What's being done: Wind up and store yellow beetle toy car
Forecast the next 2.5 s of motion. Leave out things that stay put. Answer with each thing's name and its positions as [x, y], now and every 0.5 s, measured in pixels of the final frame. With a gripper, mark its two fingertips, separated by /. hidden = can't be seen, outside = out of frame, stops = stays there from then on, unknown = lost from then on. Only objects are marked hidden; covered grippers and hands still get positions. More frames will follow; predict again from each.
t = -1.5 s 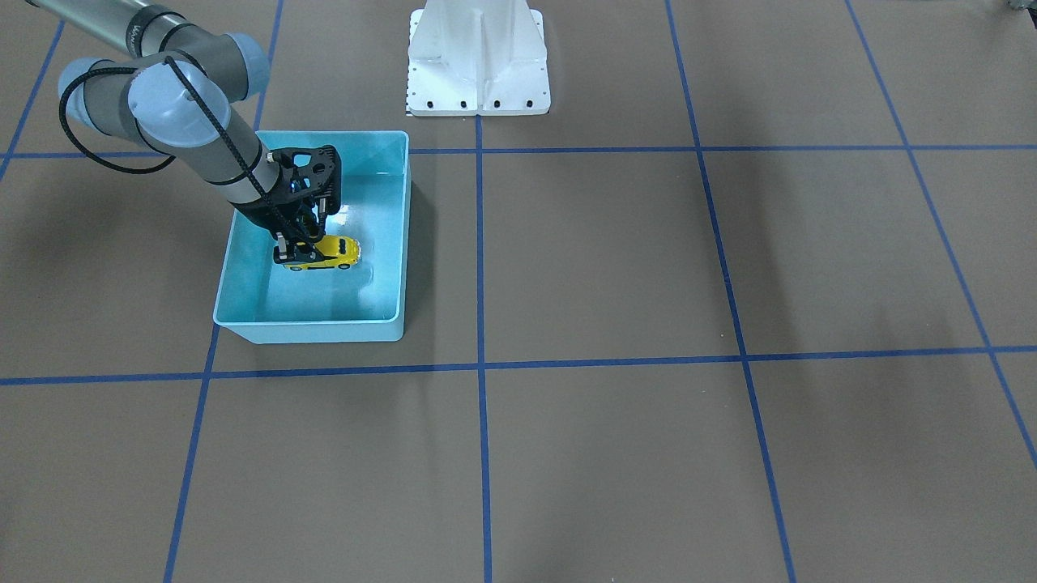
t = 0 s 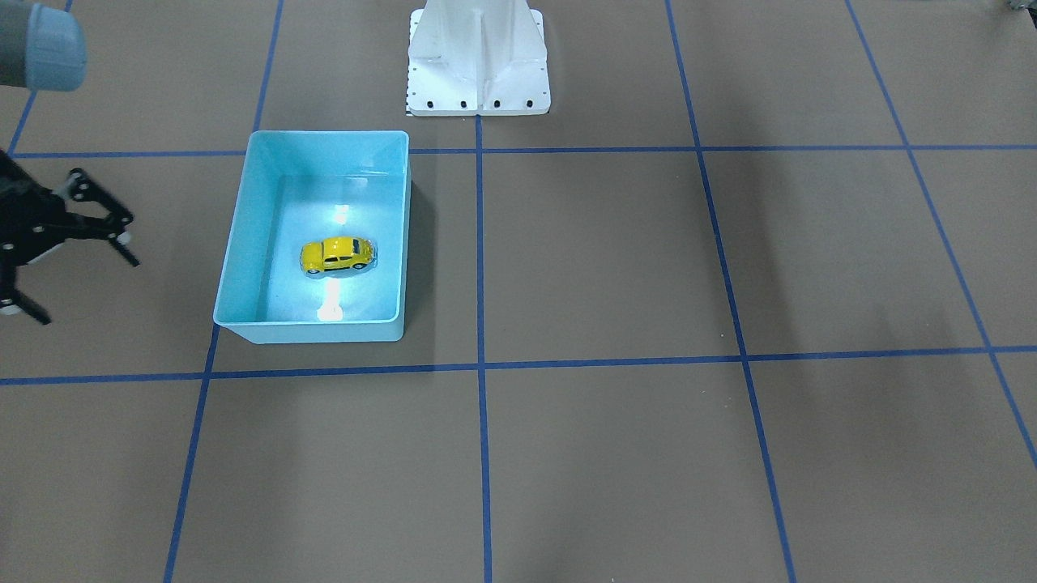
robot's right gripper: [93, 279]/[8, 327] outside outside stops

